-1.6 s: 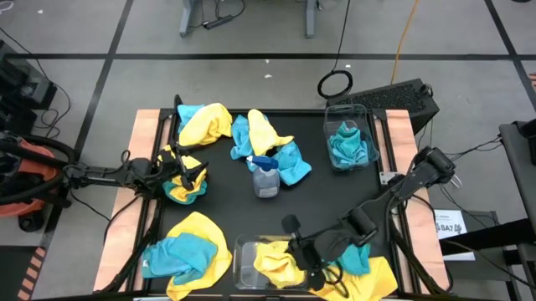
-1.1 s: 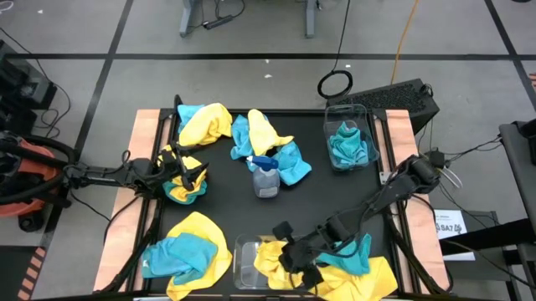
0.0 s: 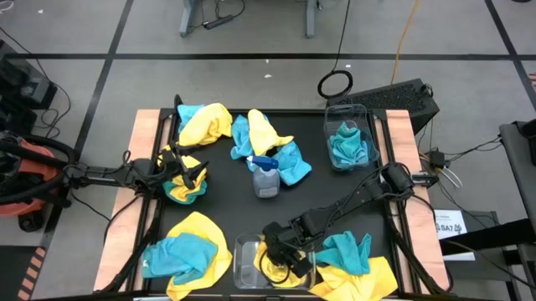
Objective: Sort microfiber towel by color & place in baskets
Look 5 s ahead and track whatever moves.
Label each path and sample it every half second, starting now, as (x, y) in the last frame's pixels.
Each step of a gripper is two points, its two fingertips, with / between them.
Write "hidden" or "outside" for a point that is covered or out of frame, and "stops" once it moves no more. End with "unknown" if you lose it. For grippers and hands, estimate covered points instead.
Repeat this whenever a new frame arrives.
teal towel: (346, 253) (346, 253) (346, 253) (346, 253) (346, 253) (346, 253) (346, 253) (345, 252) (342, 245) (340, 216) (348, 156)
robot's right gripper: (279, 264)/(274, 258) (284, 264)/(274, 250) (313, 257)/(305, 242) (329, 261)/(324, 244) (334, 260)/(329, 247) (336, 259)/(331, 245) (347, 262)/(341, 250) (349, 258)/(344, 247) (342, 252)/(341, 252) (346, 220)/(346, 219) (357, 152)/(357, 152)

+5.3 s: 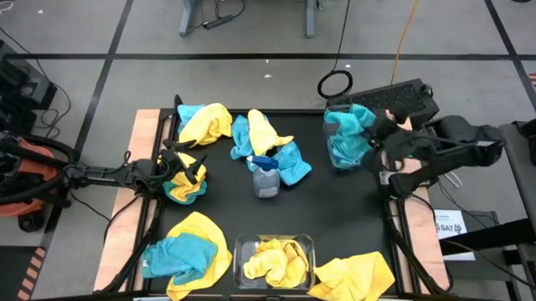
robot's right gripper: (358, 129)/(358, 129) (356, 118)/(356, 118) (351, 117)/(352, 117) (348, 120)/(349, 120) (348, 126)/(348, 126) (348, 130)/(349, 129) (343, 130)/(348, 127) (336, 128)/(347, 122) (330, 126)/(335, 118) (342, 178)/(337, 165) (340, 221)/(332, 207)

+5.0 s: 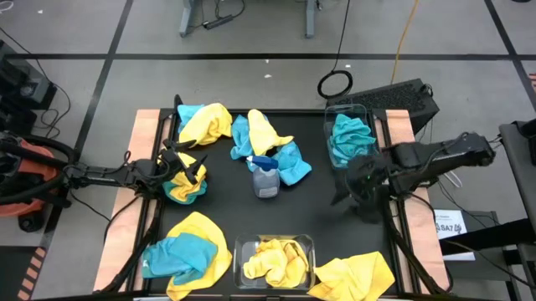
large yellow towel: (353, 277) (353, 277) (353, 277) (350, 276) (347, 275) (342, 270) (338, 267) (333, 264) (313, 253) (301, 251) (291, 260)
robot's right gripper: (340, 221)/(332, 207) (355, 254)/(344, 240) (358, 273)/(347, 259) (363, 287)/(352, 273) (357, 278)/(350, 266) (351, 267)/(350, 267) (349, 263)/(348, 263) (339, 260)/(339, 260) (321, 248)/(321, 248) (308, 242)/(308, 242) (298, 249)/(298, 249)

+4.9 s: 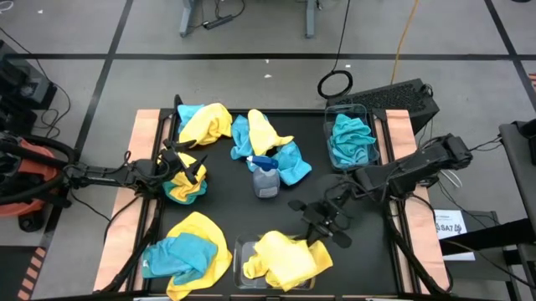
large yellow towel: (292, 259) (285, 262) (278, 264) (274, 263) stops
robot's left gripper: (197, 141)/(207, 155) (197, 141)/(207, 155) (197, 141)/(207, 155) (197, 141)/(207, 155) (197, 141)/(207, 155) (197, 141)/(207, 155) (197, 141)/(207, 155) (197, 140)/(207, 154) (184, 128)/(192, 141) (162, 113)/(166, 125) (172, 98)/(181, 117)
robot's right gripper: (301, 250)/(301, 249) (290, 254)/(290, 254) (285, 255)/(285, 255) (281, 253)/(281, 253) (285, 252)/(279, 246) (288, 244)/(279, 233) (290, 222)/(284, 208) (300, 202)/(295, 186) (308, 160)/(311, 146) (306, 147)/(310, 136) (302, 150)/(306, 139)

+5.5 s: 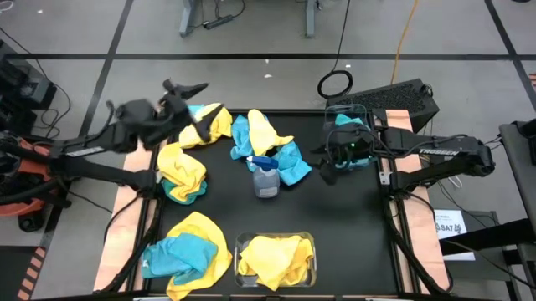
pale yellow towel: (265, 134) (265, 134) (265, 134) (266, 135) (267, 131) (269, 124) (251, 101) (238, 137) (236, 208) (250, 250) (274, 265)
robot's left gripper: (209, 83)/(224, 103) (241, 86)/(250, 103) (251, 109)/(255, 123) (258, 132)/(260, 143) (258, 141)/(258, 146) (260, 121)/(260, 122) (238, 92)/(238, 93) (218, 131)/(218, 131) (221, 204)/(220, 205) (240, 246)/(239, 247) (272, 261)/(272, 262)
robot's right gripper: (307, 164)/(310, 153) (312, 182)/(313, 171) (312, 189)/(314, 178) (312, 191)/(314, 180) (312, 192)/(314, 181) (312, 192)/(314, 181) (312, 192)/(314, 180) (312, 186)/(313, 173) (311, 182)/(312, 169) (311, 182)/(312, 169) (320, 184)/(318, 171)

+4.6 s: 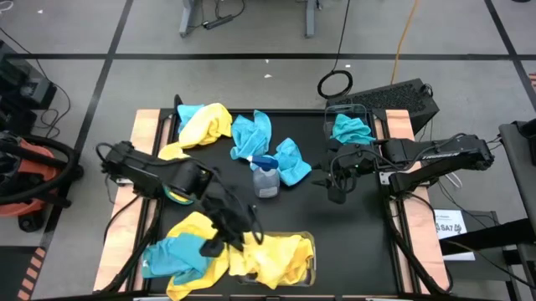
large yellow towel: (274, 260) (276, 260) (276, 259) (277, 257) (278, 256) (280, 256) (283, 257) stops
pale yellow towel: (254, 257) (279, 267) (277, 263) (276, 260) (275, 257) (277, 257) (279, 257) stops
light blue towel: (288, 163) (288, 163) (288, 163) (288, 163) (288, 163) (288, 163) (288, 163) (288, 163) (292, 163) (296, 159) (315, 139)
robot's left gripper: (244, 248)/(243, 249) (273, 263)/(273, 264) (270, 250)/(269, 251) (278, 248)/(278, 249) (263, 252)/(262, 258) (264, 251)/(265, 269) (265, 251)/(265, 271) (255, 254)/(256, 273) (250, 257)/(251, 276) (251, 253)/(252, 273) (256, 243)/(257, 264)
robot's right gripper: (312, 182)/(312, 169) (321, 184)/(319, 171) (314, 186)/(315, 173) (316, 192)/(314, 179) (310, 193)/(309, 179) (298, 186)/(298, 173) (287, 179)/(287, 163) (286, 178)/(287, 164) (291, 173)/(291, 172) (301, 162)/(301, 162) (326, 143)/(326, 143)

